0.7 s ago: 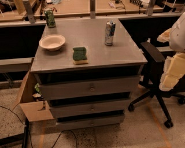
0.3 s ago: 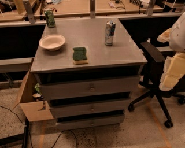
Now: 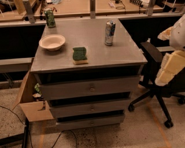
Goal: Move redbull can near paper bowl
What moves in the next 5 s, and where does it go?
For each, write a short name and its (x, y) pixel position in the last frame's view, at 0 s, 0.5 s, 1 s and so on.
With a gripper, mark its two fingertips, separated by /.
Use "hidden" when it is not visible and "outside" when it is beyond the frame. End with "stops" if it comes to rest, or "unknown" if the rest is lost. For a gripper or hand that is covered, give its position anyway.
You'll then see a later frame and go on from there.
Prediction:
silver and blue Red Bull can: (110, 33) (110, 33) (110, 33) (110, 33) (110, 33) (110, 33) (110, 33) (110, 33) (110, 33) (108, 32) (101, 28)
robot gripper: (158, 84)/(159, 37) (147, 72)/(158, 34) (134, 61)/(153, 31) (125, 53)/(149, 27) (126, 50)/(151, 24) (120, 45)/(147, 23) (112, 43)/(139, 26) (106, 42)/(131, 29) (102, 38)/(125, 27) (98, 33)/(118, 24) (93, 27)/(109, 19)

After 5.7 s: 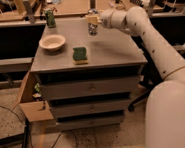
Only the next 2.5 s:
silver and blue Red Bull can: (93, 22) (83, 22) (76, 25) (70, 29) (69, 32) (69, 34)
robot gripper: (86, 18)/(96, 13) (76, 18)/(86, 13) (69, 20)/(78, 15) (63, 25)/(74, 19) (60, 30)/(74, 20) (58, 35)/(76, 20)

